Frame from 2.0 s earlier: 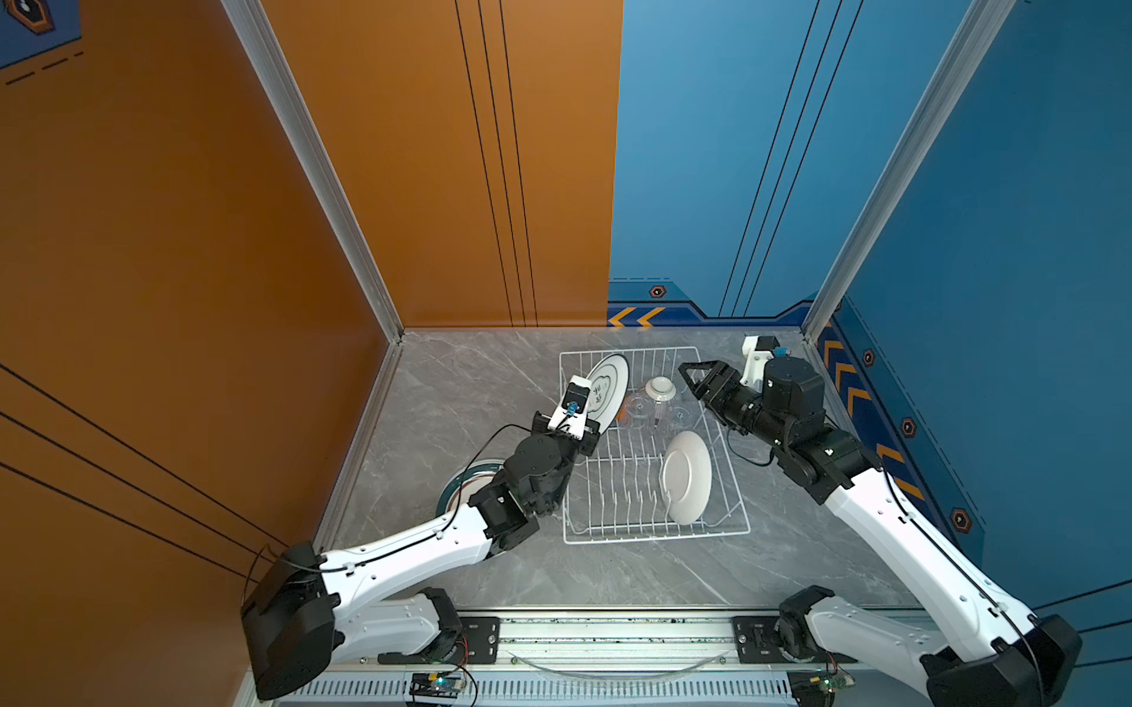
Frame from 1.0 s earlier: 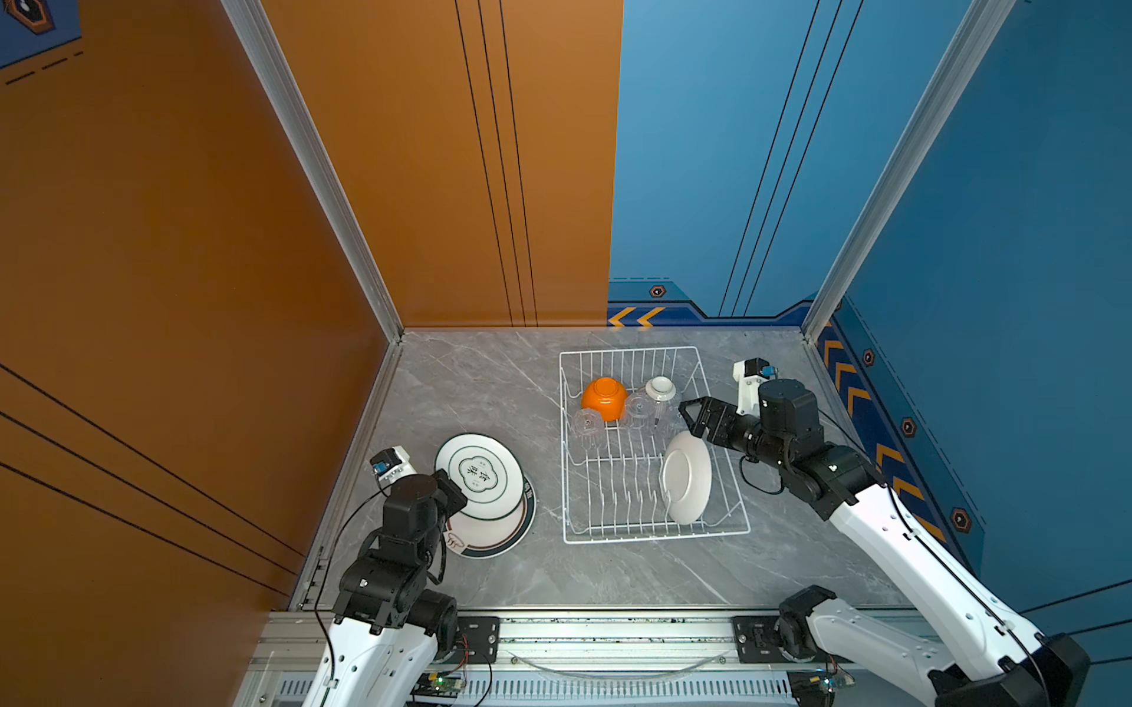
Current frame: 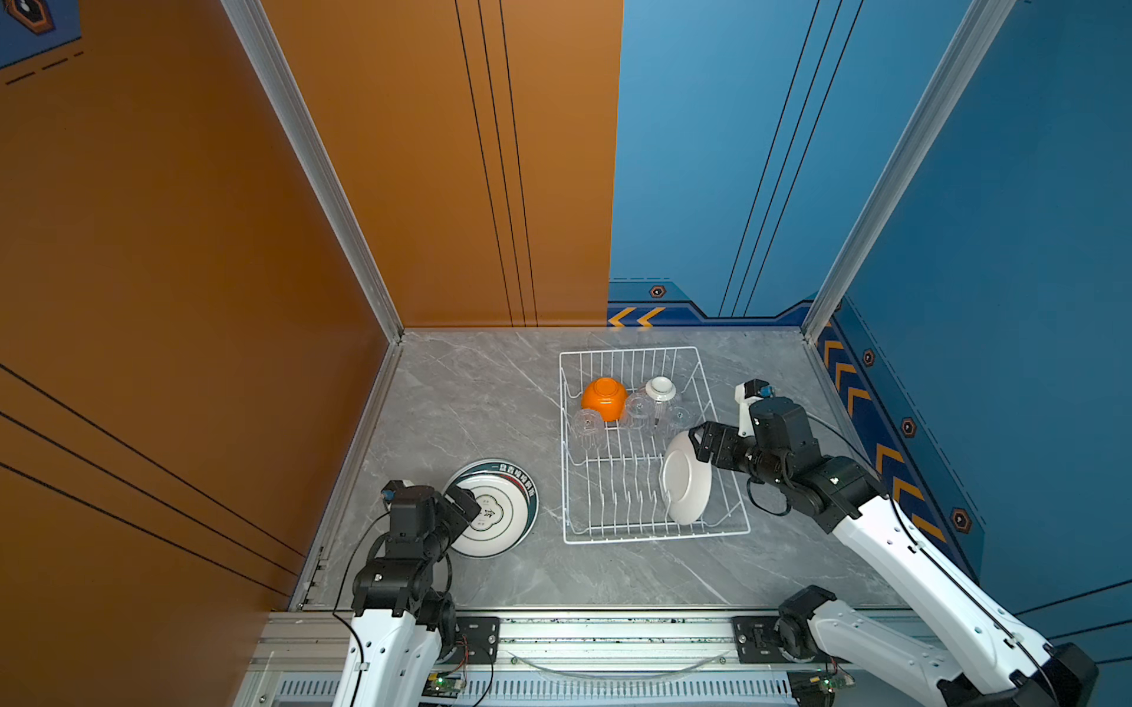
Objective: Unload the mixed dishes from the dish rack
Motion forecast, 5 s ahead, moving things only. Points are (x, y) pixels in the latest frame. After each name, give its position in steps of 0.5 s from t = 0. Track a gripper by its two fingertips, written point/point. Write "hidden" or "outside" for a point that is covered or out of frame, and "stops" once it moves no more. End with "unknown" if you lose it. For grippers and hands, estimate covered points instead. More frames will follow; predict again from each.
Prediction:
white plate with dark green rim: (686, 477) (686, 477) (686, 477) (686, 477) (686, 477) (683, 476) (680, 464) (674, 442) (663, 422) (655, 404) (658, 397)
robot's left gripper: (439, 530)/(471, 495) (439, 528)/(475, 494) (439, 506)/(475, 473) (470, 458)/(512, 440) (483, 427)/(525, 415) (499, 423)/(538, 412) (498, 423)/(536, 412) (499, 421)/(537, 411) (523, 423)/(562, 422) (560, 420)/(599, 440) (586, 424)/(626, 454)
robot's right gripper: (691, 433)/(728, 441) (698, 445)/(740, 449) (693, 452)/(733, 454) (682, 456)/(712, 460) (676, 456)/(700, 462) (673, 458)/(685, 461) (675, 452)/(679, 453) (674, 424)/(678, 426) (661, 398)/(664, 400) (657, 384)/(659, 386) (667, 376)/(669, 378)

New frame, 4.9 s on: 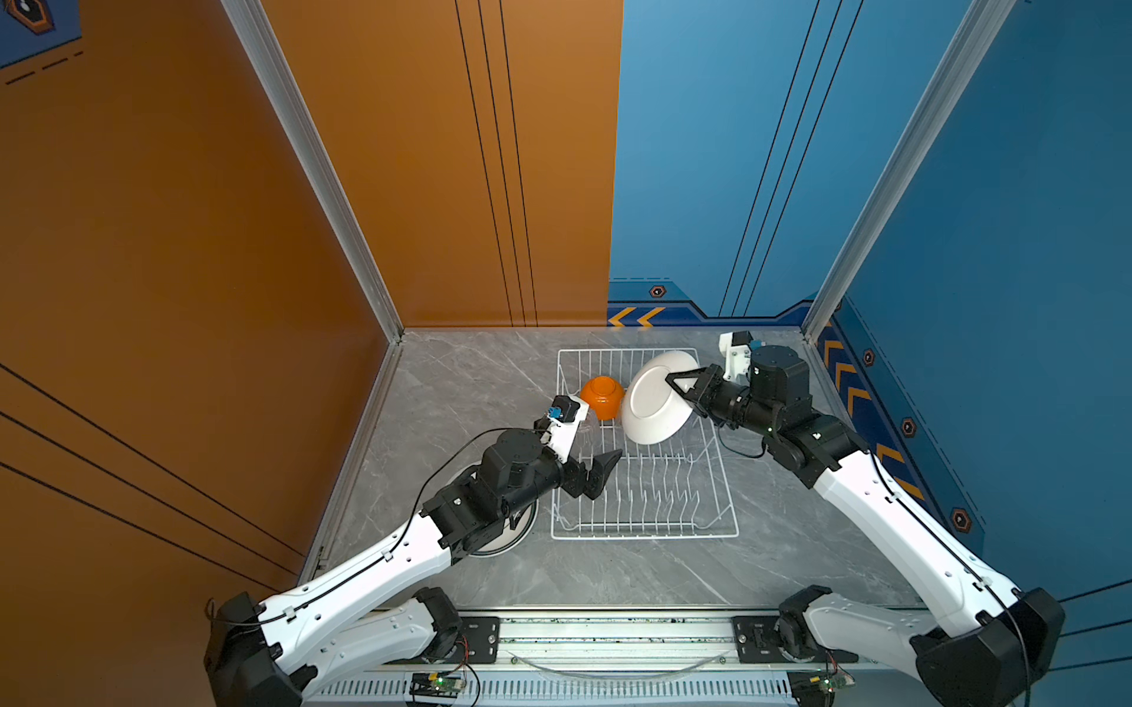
white plate with dark green rim: (660, 398) (655, 395) (653, 392) (656, 394) (653, 396) (651, 398) (649, 399) (652, 398) (656, 395) (618, 379) (562, 376)
robot's left gripper: (580, 425)/(620, 453) (597, 413)/(636, 448) (623, 399)/(659, 441) (641, 396)/(658, 421) (645, 397)/(655, 413) (645, 390)/(648, 395) (646, 388)/(649, 393) (649, 390)/(651, 394) (649, 391)/(652, 395) (612, 380)/(617, 384) (539, 375)/(546, 376)
robot's right gripper: (668, 378)/(670, 381) (666, 375)/(667, 378) (664, 371)/(665, 375) (670, 375)/(671, 378) (664, 378)/(665, 381) (663, 376)/(664, 380) (658, 368)/(660, 381) (662, 357)/(664, 381) (692, 348)/(693, 374) (711, 363)/(718, 387) (717, 376)/(734, 395)

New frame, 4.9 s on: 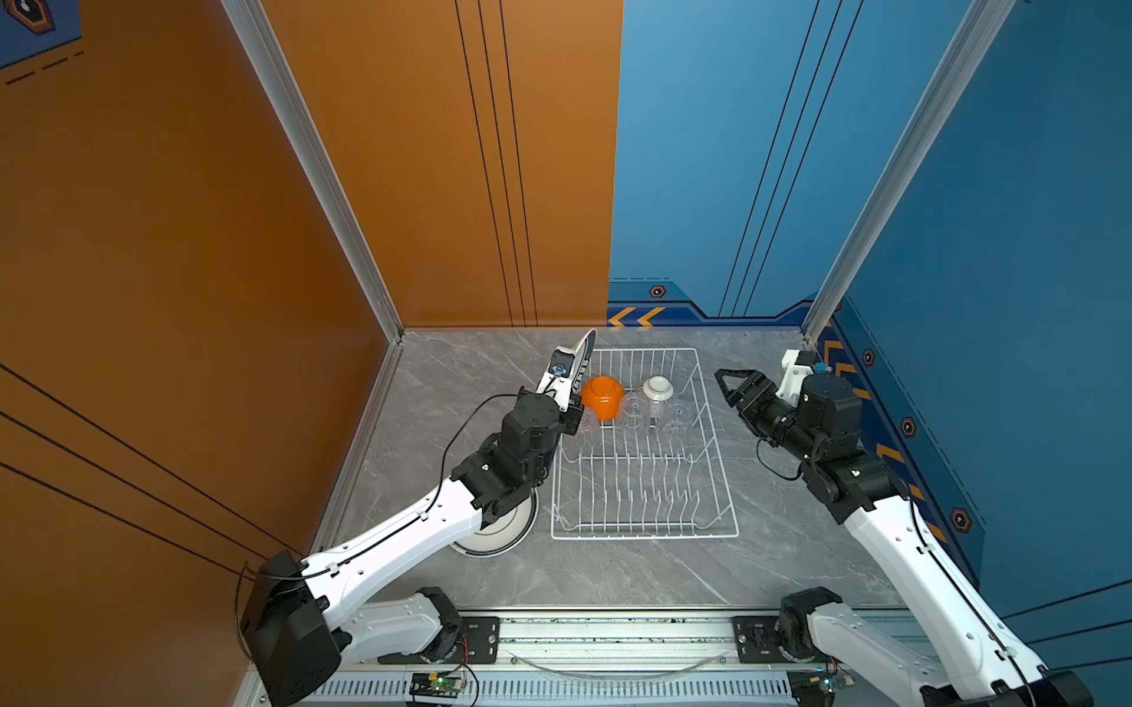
white plate with dark green rim: (582, 366) (485, 415) (476, 465) (481, 483) (483, 487) (485, 493) (487, 500) stops
robot's left gripper: (559, 371)/(565, 373) (470, 420)/(476, 419) (460, 476)/(465, 473) (468, 488)/(472, 484) (473, 491)/(477, 487) (460, 511)/(492, 482) (461, 516)/(497, 486) (453, 522)/(494, 494) (440, 522)/(485, 498) (437, 503)/(483, 483) (459, 477)/(501, 457)
robot's right gripper: (717, 373)/(732, 392) (710, 389)/(737, 404) (695, 400)/(732, 411) (695, 401)/(734, 413) (693, 402)/(733, 414) (699, 399)/(739, 413) (686, 402)/(726, 416) (680, 397)/(722, 409) (672, 402)/(716, 410) (655, 409)/(701, 409) (625, 416)/(669, 412)

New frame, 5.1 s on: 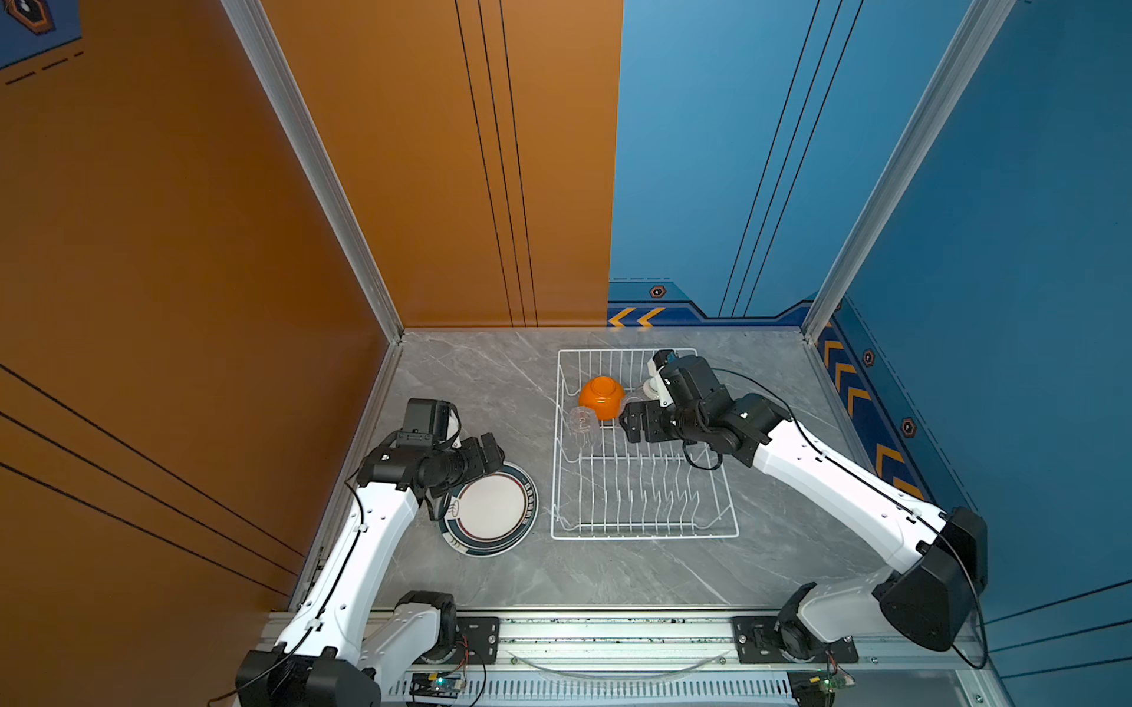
clear drinking glass: (580, 424) (580, 424) (580, 424) (580, 424) (580, 424) (580, 424) (580, 424) (579, 421) (580, 412) (612, 402) (634, 401)
robot's left gripper: (461, 475)/(503, 456) (471, 475)/(509, 462) (459, 472)/(498, 458) (455, 473)/(494, 457) (454, 474)/(493, 457) (450, 474)/(490, 457) (449, 475)/(488, 456) (448, 475)/(487, 456) (449, 475)/(487, 455) (471, 465)/(506, 446) (543, 425)/(576, 418)
robot's right gripper: (622, 419)/(666, 414) (597, 424)/(640, 423) (572, 422)/(606, 419) (571, 425)/(604, 419) (569, 424)/(600, 418) (570, 423)/(599, 415) (571, 422)/(599, 415) (573, 417)/(600, 410) (580, 400)/(609, 395) (617, 392)/(643, 396) (643, 396)/(667, 404)

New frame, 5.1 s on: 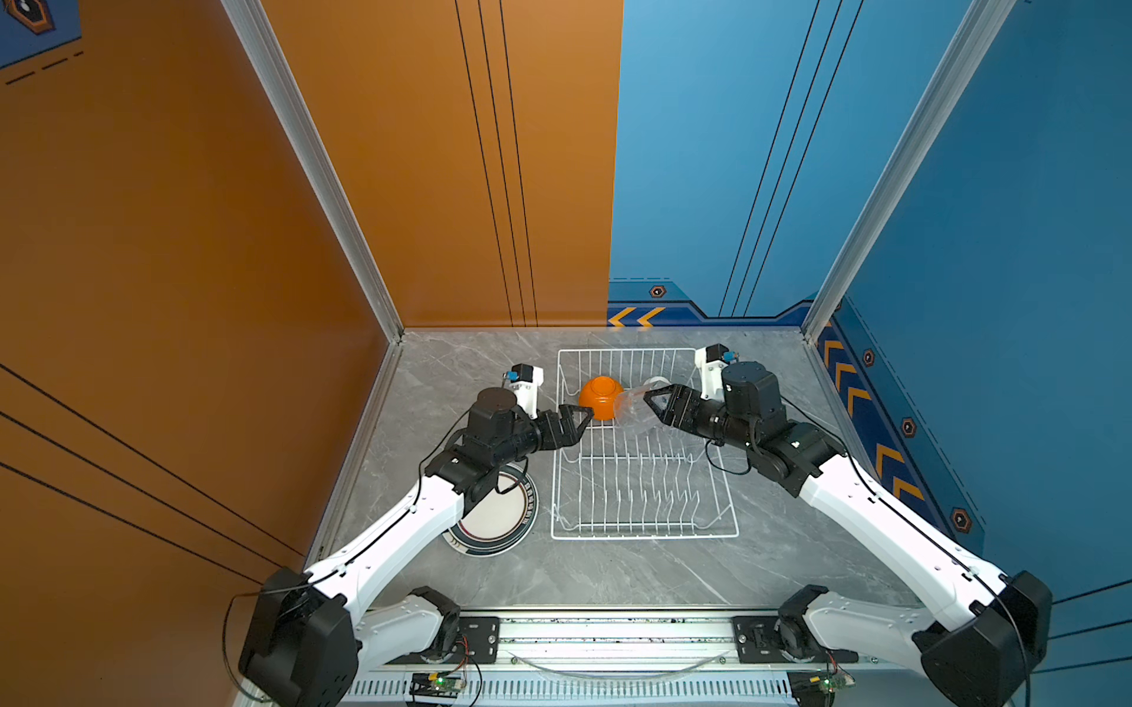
clear drinking glass: (639, 401) (650, 398) (659, 393) (660, 389) (648, 383) (639, 381) (612, 383) (547, 393) (504, 399) hidden hidden
robot's left gripper: (559, 416)/(591, 412) (619, 386)/(642, 391) (627, 387)/(648, 391) (630, 389)/(646, 389) (638, 387)/(647, 385) (636, 379)/(638, 378) (624, 388)/(626, 388) (573, 370)/(576, 370) (489, 403)/(492, 402) (476, 422)/(479, 421) (478, 430)/(481, 429)
robot's right gripper: (647, 396)/(669, 405) (658, 395)/(677, 406) (668, 387)/(684, 400) (668, 382)/(683, 395) (654, 375)/(664, 389) (648, 363)/(653, 380) (644, 367)/(652, 387) (664, 376)/(690, 391) (669, 400)/(706, 409) (655, 419)/(694, 422) (629, 423)/(668, 422)

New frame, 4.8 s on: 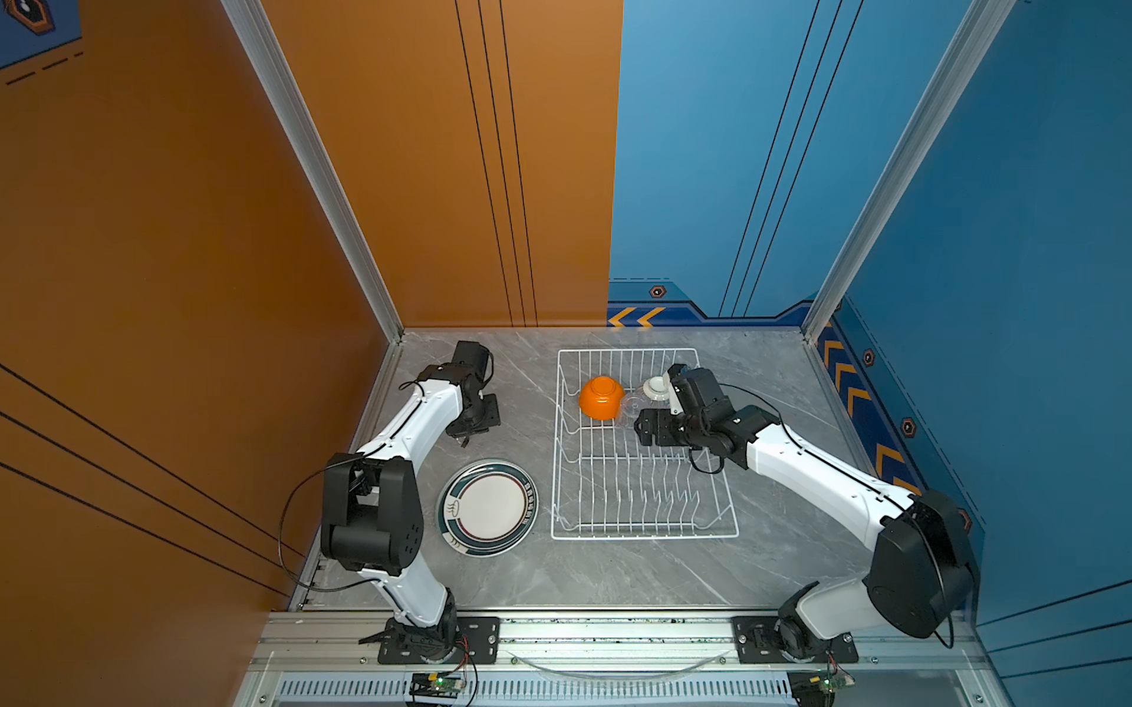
clear drinking glass: (633, 410) (633, 410) (633, 410) (633, 410) (633, 407) (632, 399) (626, 389) (617, 382) (617, 376) (593, 385) (569, 393)
robot's left gripper: (478, 428)/(481, 427) (476, 433)/(490, 431) (468, 414)/(512, 408) (477, 419)/(524, 413) (488, 432)/(534, 427) (509, 432)/(552, 424) (552, 410)/(587, 400) (590, 393)/(609, 387) (607, 380)/(615, 377) (616, 378)/(618, 378) (594, 395)/(597, 394)
robot's right gripper: (636, 426)/(676, 426) (622, 418)/(662, 416) (619, 415)/(655, 413) (621, 409)/(652, 407) (627, 405)/(655, 403) (630, 398)/(657, 399) (631, 380)/(651, 390) (622, 371)/(635, 384) (622, 362)/(631, 377) (626, 360)/(632, 378) (634, 361)/(644, 382)

